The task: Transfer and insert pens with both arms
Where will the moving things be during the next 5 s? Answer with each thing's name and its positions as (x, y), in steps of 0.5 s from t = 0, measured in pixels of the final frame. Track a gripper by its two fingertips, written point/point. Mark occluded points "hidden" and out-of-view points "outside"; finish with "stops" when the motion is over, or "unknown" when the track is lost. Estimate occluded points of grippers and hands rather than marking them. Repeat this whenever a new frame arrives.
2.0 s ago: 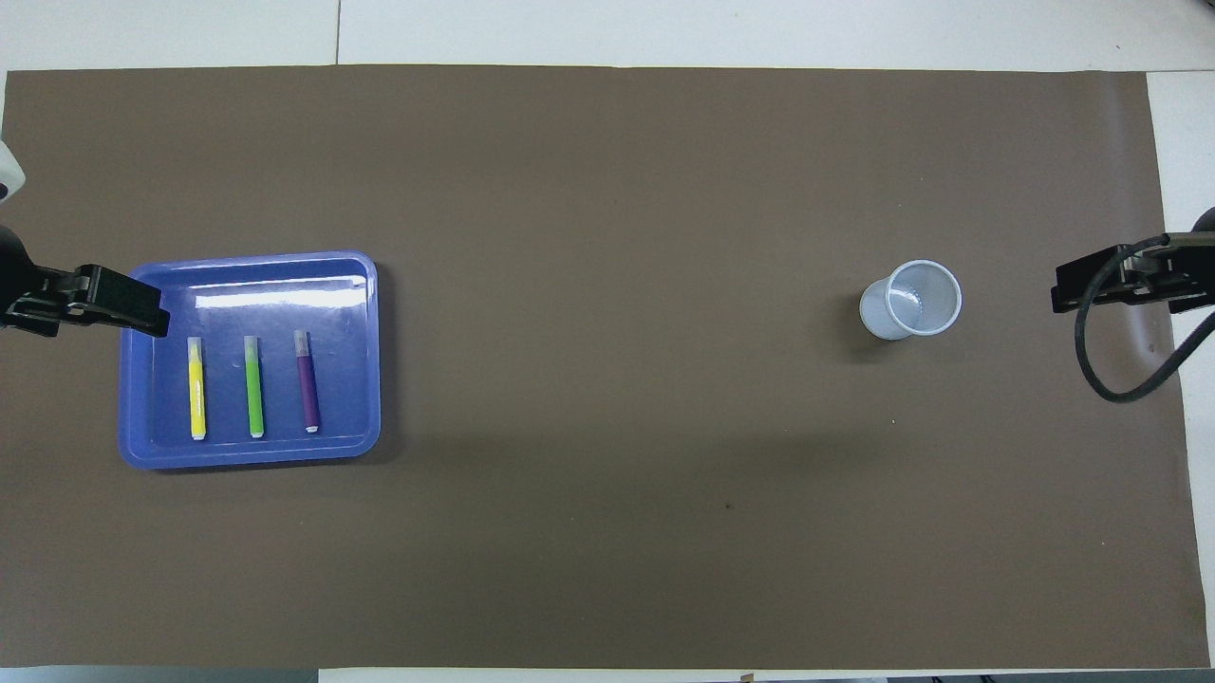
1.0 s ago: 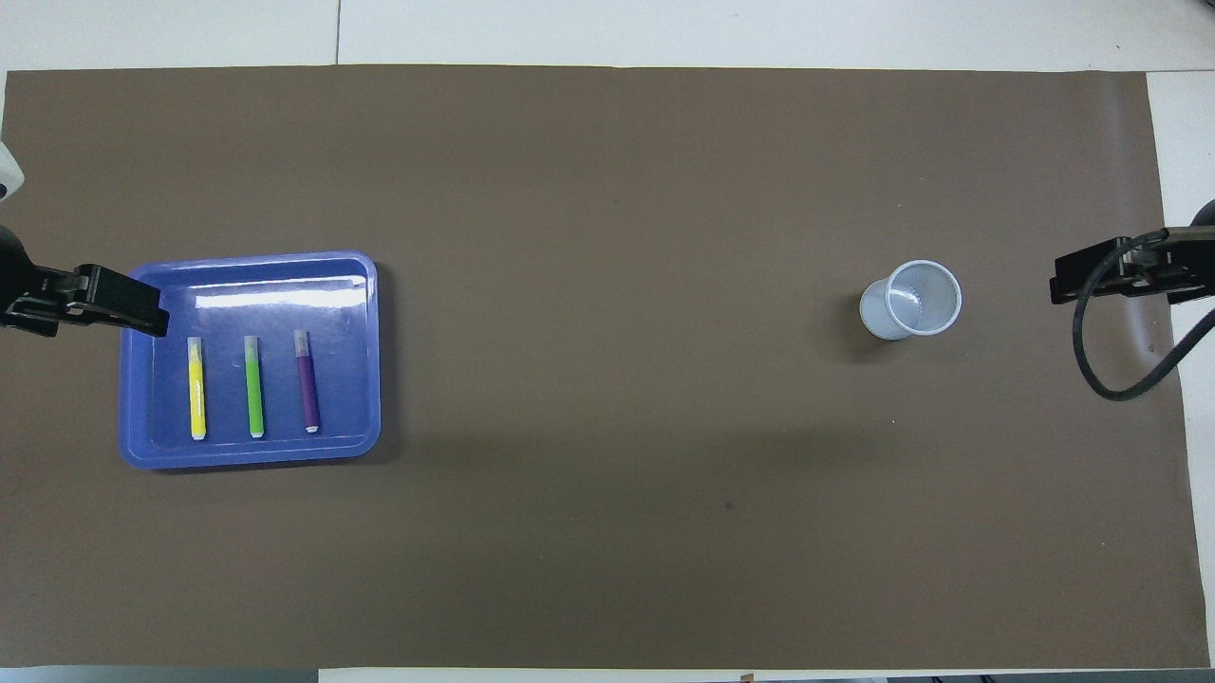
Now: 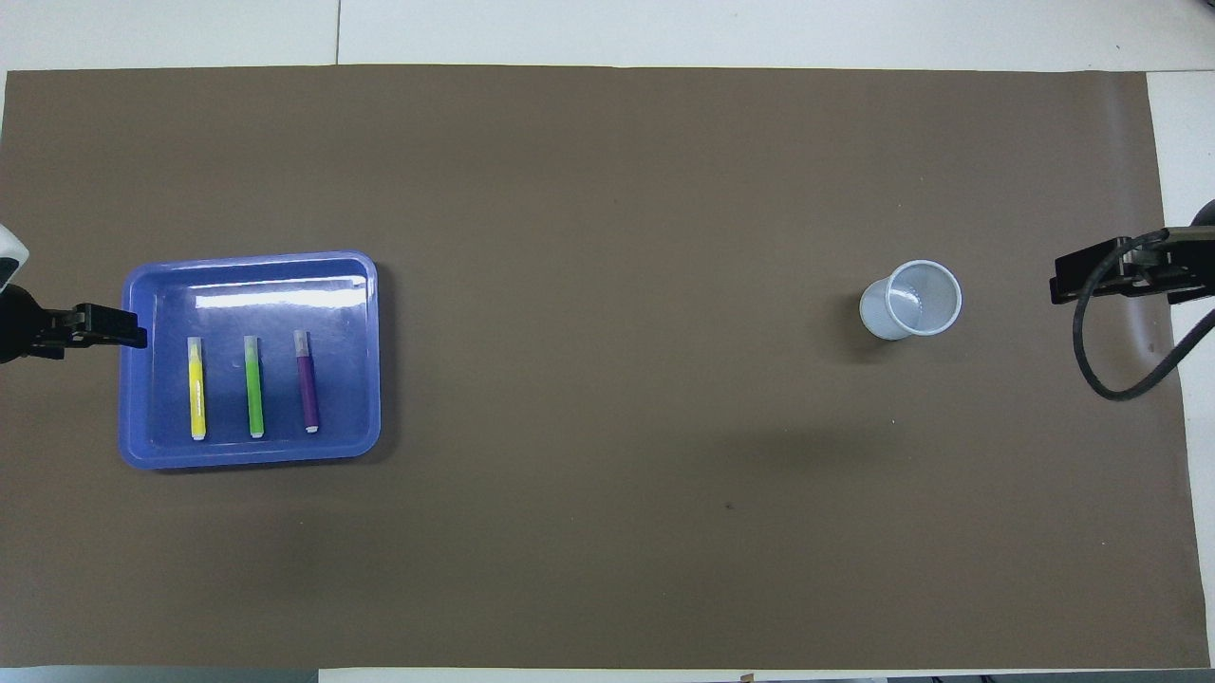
yellow pen: (195, 389) (195, 389) (195, 389) (195, 389) (195, 389) (185, 391) (186, 391) (207, 366) (335, 330) (483, 344) (584, 328)
robot's left gripper: (135, 338)/(56, 349) (185, 340)/(116, 345) (204, 366)/(143, 368) (213, 371)/(159, 373) (212, 372)/(168, 374) (191, 371)/(179, 372) (192, 371)/(180, 372) (204, 336)/(191, 341) (328, 303)/(318, 315) (475, 321)/(469, 339) (593, 328)/(592, 347)
robot's right gripper: (1172, 290)/(1061, 290) (1172, 290)/(1061, 291) (1177, 291)/(1066, 290) (1180, 291)/(1069, 290) (1180, 291)/(1069, 290) (1180, 291)/(1069, 290) (1178, 289)/(1067, 288) (1179, 289)/(1068, 288) (1149, 290)/(1044, 288) (1016, 287)/(931, 276) (883, 288)/(806, 251)

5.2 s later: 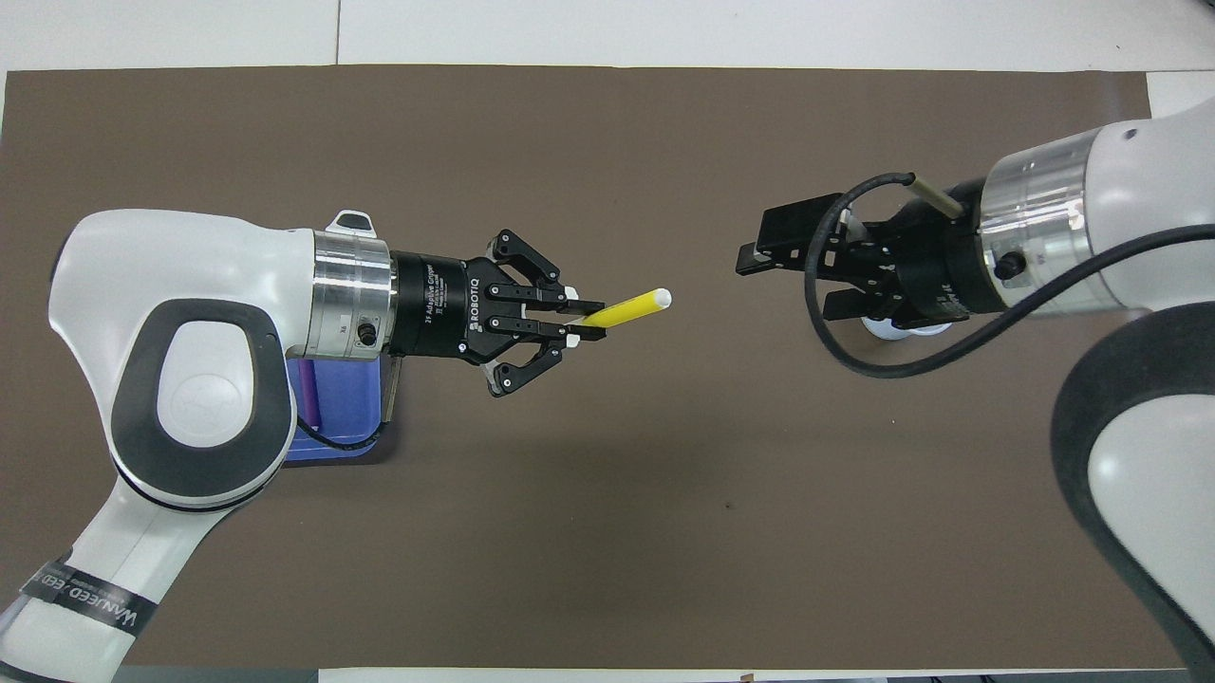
yellow pen: (619, 313) (642, 309) (651, 313) (651, 313) (655, 315) (651, 317) (732, 301) (864, 298) (953, 300) (939, 311) (928, 321)
robot's left gripper: (599, 310)/(600, 328) (620, 306)/(622, 324) (631, 309)/(634, 328) (634, 308)/(636, 326) (638, 310)/(641, 328) (637, 290)/(644, 343) (616, 261)/(631, 361) (519, 263)/(513, 358) (401, 269)/(369, 355) (271, 271)/(211, 332) (204, 312)/(125, 332)
robot's right gripper: (826, 305)/(747, 263) (774, 300)/(694, 262) (744, 309)/(666, 277) (723, 311)/(675, 292) (703, 306)/(687, 299) (704, 305)/(688, 299) (770, 291)/(754, 287) (953, 284)/(938, 284) (992, 289)/(977, 291) (978, 299)/(964, 301) (965, 306)/(952, 309)

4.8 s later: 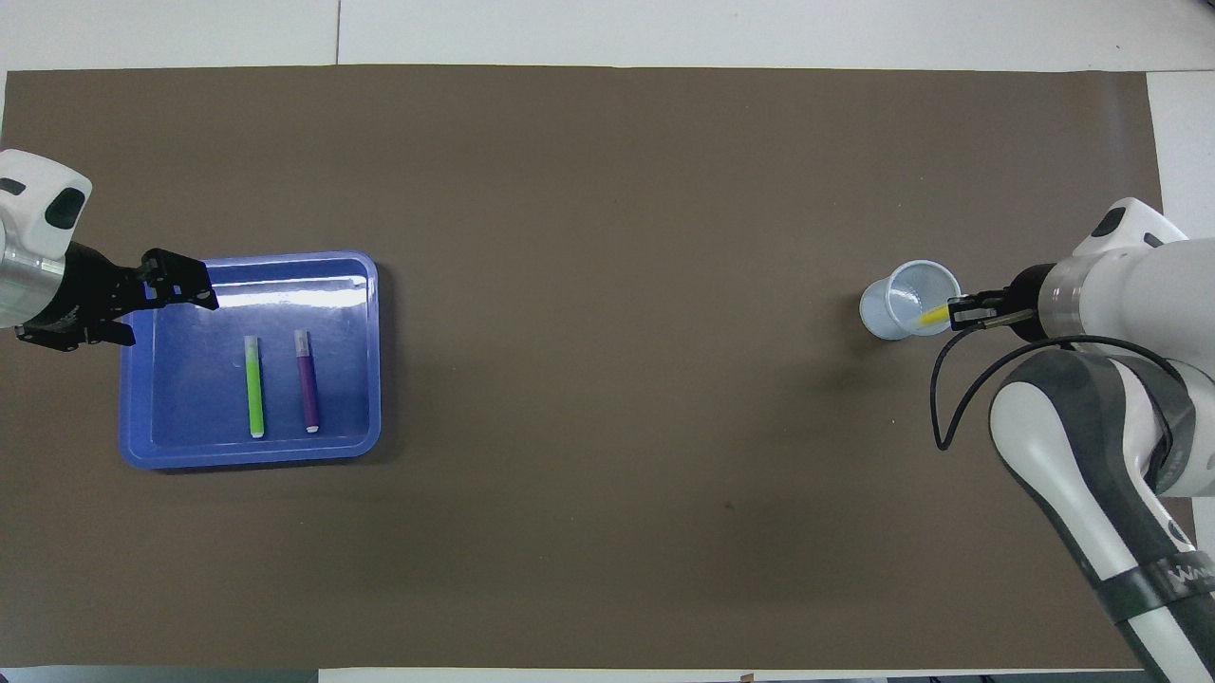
green pen: (254, 387) (254, 387) (254, 387) (254, 387) (254, 387) (250, 388) (241, 388) (257, 367) (296, 329) (412, 309) (537, 307)
robot's left gripper: (208, 299)/(131, 333) (235, 334)/(160, 344) (263, 356)/(197, 359) (269, 366)/(209, 369) (265, 370)/(224, 372) (257, 372)/(236, 373) (252, 372)/(240, 372) (223, 355)/(211, 357) (260, 310)/(249, 318) (407, 291)/(401, 306) (543, 290)/(541, 307)
robot's right gripper: (968, 303)/(954, 306) (960, 310)/(947, 313) (974, 306)/(934, 315) (1021, 275)/(942, 291) (1079, 256)/(988, 262) (1115, 260)/(1012, 262) (1078, 262)/(975, 263) (1093, 267)/(987, 268) (1102, 273)/(996, 273) (1091, 271)/(986, 272) (946, 258)/(855, 240)

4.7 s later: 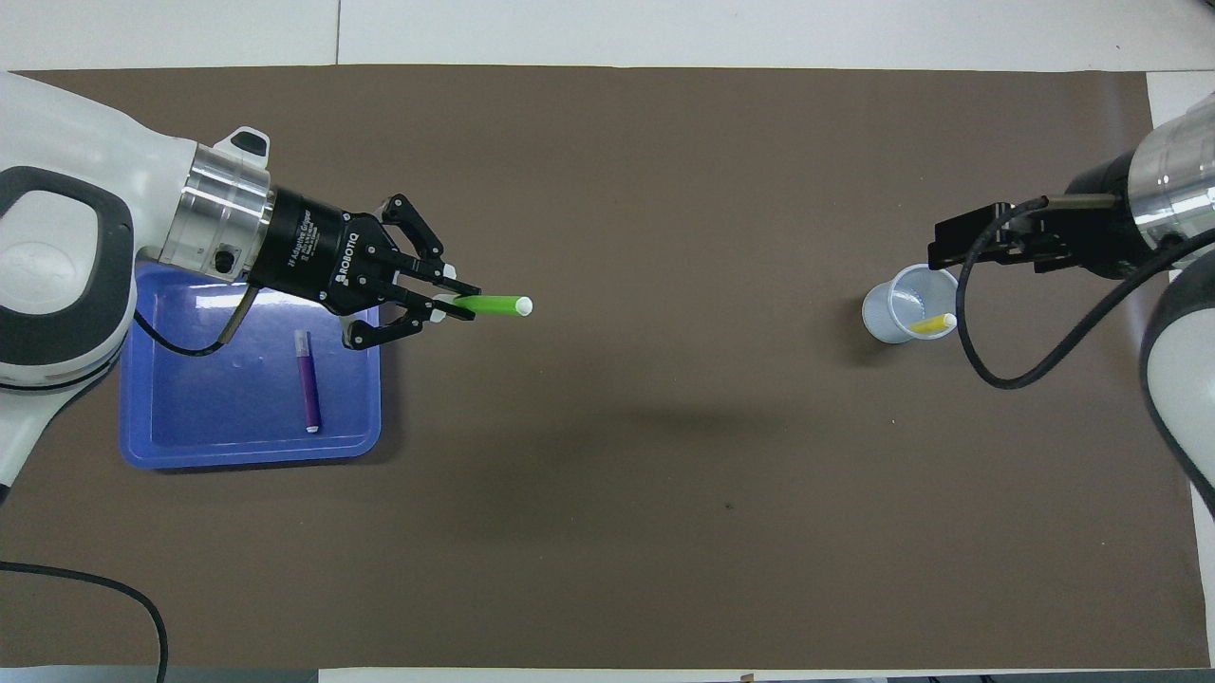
green pen: (482, 304) (589, 310) (652, 310) (670, 305) (679, 303) (679, 298) (695, 302) (761, 296) (873, 271) (933, 267) (944, 281)
robot's left gripper: (476, 294)/(472, 310) (602, 302)/(602, 318) (631, 306)/(633, 322) (662, 309)/(665, 325) (663, 301)/(667, 317) (663, 296)/(666, 312) (666, 282)/(677, 323) (654, 258)/(683, 350) (620, 249)/(648, 338) (517, 279)/(514, 365) (398, 294)/(367, 370)
robot's right gripper: (1031, 259)/(933, 256) (869, 260)/(782, 229) (798, 273)/(710, 241) (763, 290)/(673, 263) (750, 295)/(667, 271) (713, 272)/(696, 267) (713, 277)/(696, 272) (789, 280)/(773, 279) (915, 240)/(900, 242) (961, 246)/(947, 249) (978, 255)/(963, 257)

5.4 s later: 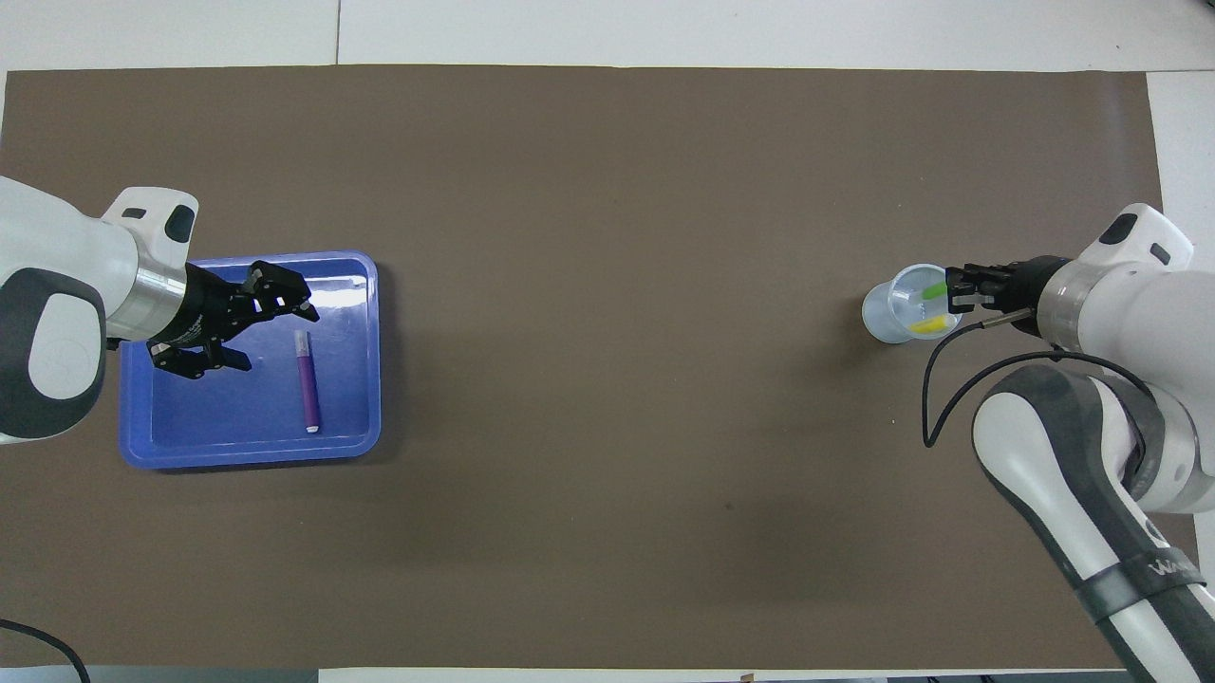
purple pen: (308, 381) (308, 381) (308, 381) (308, 381) (308, 381) (309, 381) (283, 369) (295, 353) (382, 319) (521, 319) (654, 322)
robot's left gripper: (310, 313)/(247, 359) (311, 351)/(241, 357) (331, 366)/(264, 364) (335, 369)/(274, 363) (329, 364)/(294, 361) (318, 361)/(306, 360) (297, 351)/(285, 350) (291, 324)/(278, 327) (380, 300)/(372, 313) (507, 294)/(504, 310) (639, 321)/(640, 337)
robot's right gripper: (964, 272)/(951, 275) (962, 283)/(949, 286) (971, 281)/(940, 288) (1004, 265)/(932, 281) (1022, 253)/(946, 261) (1053, 254)/(962, 255) (1051, 278)/(949, 279) (1092, 290)/(984, 288) (1096, 293)/(987, 290) (1065, 297)/(962, 293) (960, 278)/(876, 264)

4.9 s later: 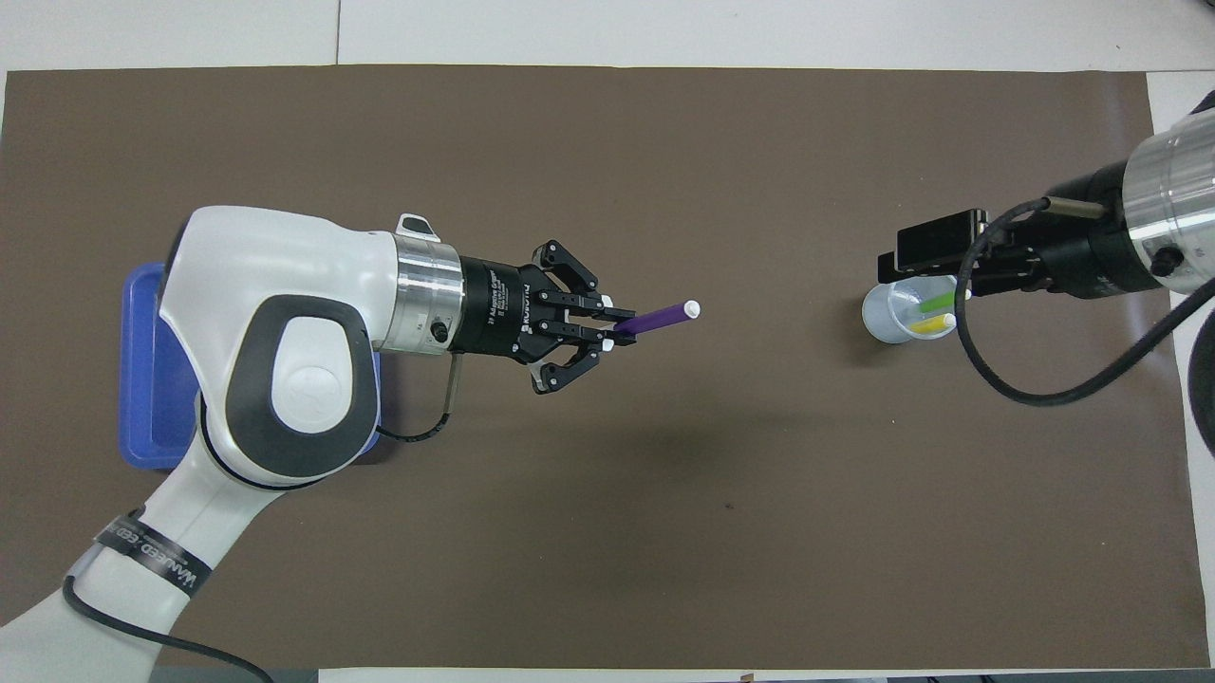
purple pen: (649, 323) (692, 319) (696, 308) (698, 303) (699, 302) (697, 302) (698, 302) (700, 301) (768, 282) (869, 270) (930, 275)
robot's left gripper: (631, 317)/(631, 334) (674, 320)/(677, 336) (676, 307)/(681, 323) (681, 304)/(686, 320) (682, 302)/(687, 317) (682, 299)/(687, 315) (685, 299)/(690, 315) (680, 279)/(700, 330) (645, 247)/(683, 333) (550, 227)/(565, 314) (491, 281)/(447, 351)
robot's right gripper: (970, 282)/(884, 269) (873, 266)/(794, 252) (807, 279)/(728, 266) (764, 273)/(687, 261) (755, 282)/(682, 271) (751, 283)/(688, 272) (726, 279)/(711, 276) (727, 278)/(712, 275) (792, 250)/(777, 248) (910, 244)/(895, 247) (959, 260)/(945, 264)

